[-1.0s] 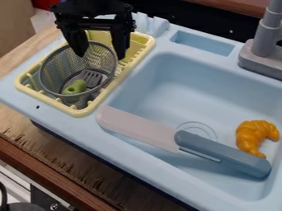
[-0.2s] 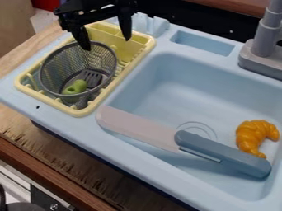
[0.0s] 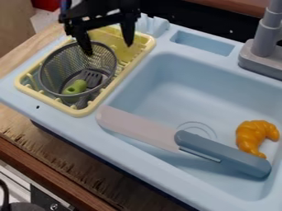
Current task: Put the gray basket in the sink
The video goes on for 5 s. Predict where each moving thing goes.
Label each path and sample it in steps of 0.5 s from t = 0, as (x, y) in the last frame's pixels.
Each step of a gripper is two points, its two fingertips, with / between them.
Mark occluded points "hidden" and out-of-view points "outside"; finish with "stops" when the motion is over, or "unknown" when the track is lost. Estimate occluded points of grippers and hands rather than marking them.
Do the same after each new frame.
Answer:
gray mesh basket: (78, 73) (78, 73) (78, 74) (93, 54) (108, 33) (132, 41) (162, 69) (177, 68) (180, 75) (179, 83) (177, 91)
green-handled gray spatula: (82, 84) (82, 84) (82, 85) (97, 65) (113, 45) (137, 53) (166, 78) (181, 80) (183, 86) (182, 93) (179, 101)
black robot gripper: (89, 55)/(129, 47) (98, 67)/(129, 59) (107, 70)/(120, 67) (122, 45)/(133, 41) (137, 20)/(145, 15) (162, 26)/(170, 21) (193, 53)/(204, 48) (210, 57)/(221, 52) (212, 65)/(223, 60) (211, 73)/(221, 70) (204, 76)/(220, 71)

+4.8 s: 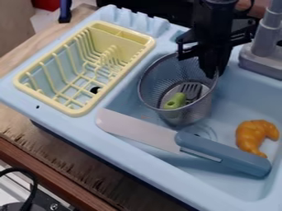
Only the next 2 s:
gray mesh basket: (178, 89) (175, 95) stops
green-handled gray spatula: (182, 97) (175, 108) (173, 110) stops
black robot gripper: (211, 78)/(220, 75) (194, 72)/(220, 64) (180, 65)/(219, 54) (156, 58)/(201, 51) (128, 53)/(170, 54)

